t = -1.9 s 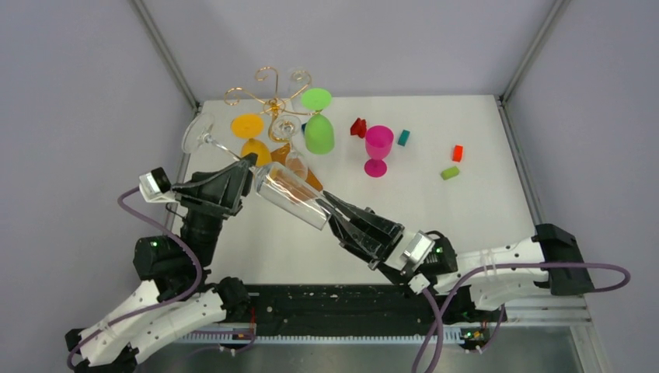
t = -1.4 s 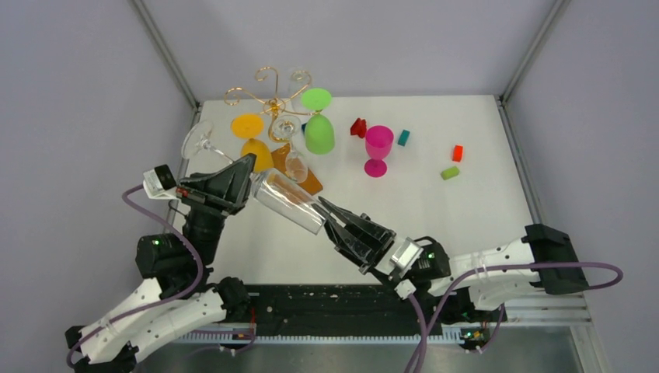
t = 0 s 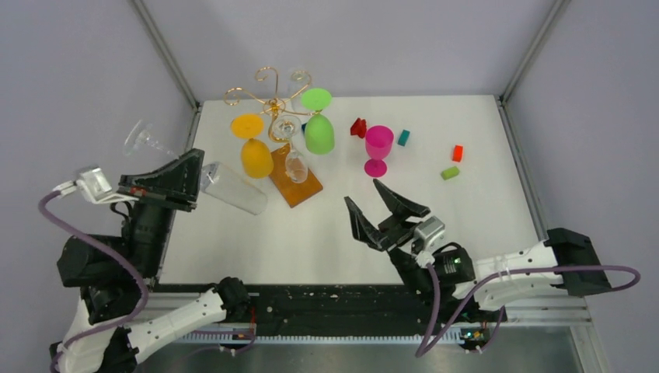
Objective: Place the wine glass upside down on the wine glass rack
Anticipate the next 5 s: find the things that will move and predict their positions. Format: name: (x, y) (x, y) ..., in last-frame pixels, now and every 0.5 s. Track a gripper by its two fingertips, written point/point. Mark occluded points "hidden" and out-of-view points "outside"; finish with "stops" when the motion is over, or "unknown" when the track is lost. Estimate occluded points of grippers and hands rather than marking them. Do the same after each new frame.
clear champagne flute: (202, 172) (213, 171) (221, 167) (227, 163) (237, 169) (225, 167) (212, 160) (220, 146) (227, 132) (232, 130) (238, 123)
robot's left gripper: (202, 148)/(203, 148) (212, 173)/(213, 173) (230, 161)/(232, 161) (241, 154)/(242, 154) (246, 151)/(247, 151) (230, 161)/(231, 161) (208, 145)/(209, 145) (207, 128)/(208, 128) (229, 124)/(230, 124) (238, 124)/(239, 125) (241, 120)/(242, 121)
robot's right gripper: (350, 195)/(374, 180) (373, 135)/(395, 125) (354, 151)/(373, 144) (350, 147)/(369, 143) (357, 147)/(375, 143) (360, 152)/(379, 147) (367, 163)/(386, 156) (371, 164)/(390, 156) (374, 162)/(393, 152) stops

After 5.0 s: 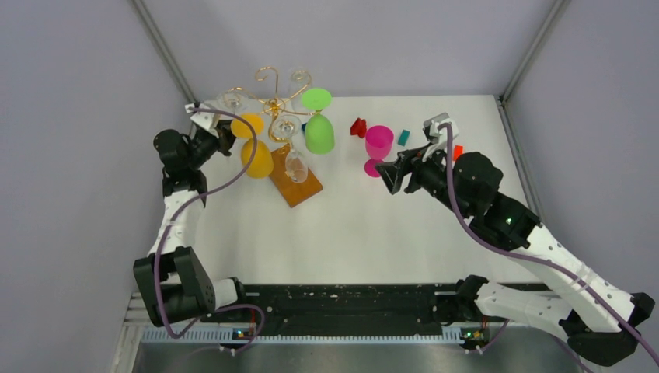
robot's left gripper: (241, 121)/(242, 121) (244, 116)/(245, 116) (248, 113)/(248, 113) (249, 112)/(250, 112) (243, 108)/(244, 109) (242, 112)/(243, 112) (244, 117)/(245, 117) (242, 118)/(246, 120) (232, 114)/(250, 123) (224, 113)/(250, 125) (219, 119)/(247, 131)

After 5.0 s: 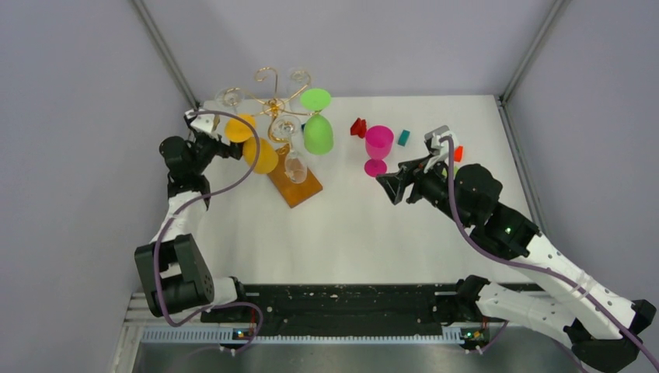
pink wine glass: (378, 150) (378, 150) (378, 150) (378, 150) (378, 150) (378, 150) (378, 150) (379, 151) (383, 151) (398, 139) (388, 131)
robot's left gripper: (219, 119)/(247, 131) (213, 121)/(242, 131) (207, 120)/(238, 131) (202, 128)/(235, 137) (191, 137)/(226, 140) (184, 159)/(218, 153) (168, 169)/(198, 150) (175, 159)/(207, 145) (188, 146)/(222, 139) (221, 120)/(248, 123) (245, 106)/(250, 113)
robot's right gripper: (379, 174)/(398, 164) (378, 174)/(397, 164) (378, 175)/(396, 165) (378, 176)/(397, 166) (386, 170)/(405, 162) (394, 142)/(415, 141) (399, 139)/(417, 141) (387, 136)/(401, 138) (394, 140)/(394, 140) (420, 130)/(420, 130) (418, 121)/(418, 121)

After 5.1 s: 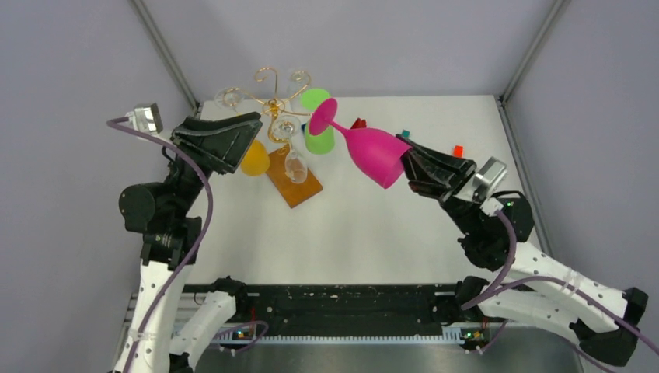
pink wine glass: (364, 146) (350, 137) (336, 147) (341, 150) (336, 153) (331, 154) (320, 148) (300, 152) (290, 161) (284, 165) (278, 169)
robot's left gripper: (259, 111)/(260, 117) (272, 121)/(286, 134) (286, 124)/(300, 139) (284, 125)/(298, 139) (290, 131)/(299, 140) (296, 135)/(296, 135) (283, 125)/(283, 125) (258, 133)/(258, 133) (248, 140)/(248, 140) (239, 144)/(239, 144) (238, 146)/(238, 146)
robot's right gripper: (395, 135)/(395, 135) (383, 121)/(383, 121) (360, 133)/(360, 133) (374, 133)/(374, 133) (370, 138)/(370, 138) (360, 143)/(360, 143) (401, 157)/(409, 146) (363, 185)/(369, 179) (341, 198)/(346, 193) (355, 145)/(360, 144) (343, 142)/(347, 144)

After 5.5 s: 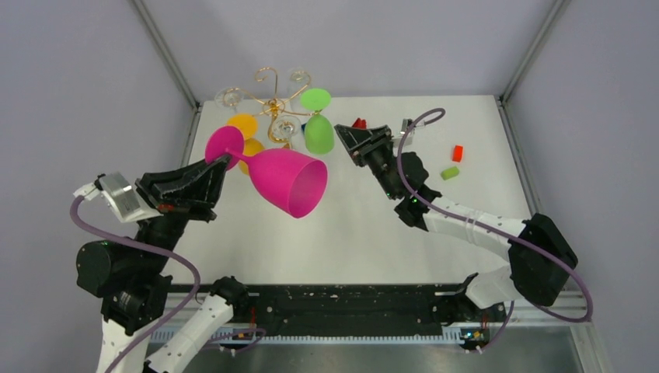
pink wine glass: (272, 173) (263, 175) (259, 172) (256, 171) stops
robot's left gripper: (229, 150)/(229, 150) (219, 152)/(219, 152) (216, 152)/(216, 152) (209, 155)/(209, 155) stops
robot's right gripper: (338, 126)/(339, 129) (331, 122)/(331, 126) (325, 118)/(326, 121) (323, 115)/(324, 118) stops

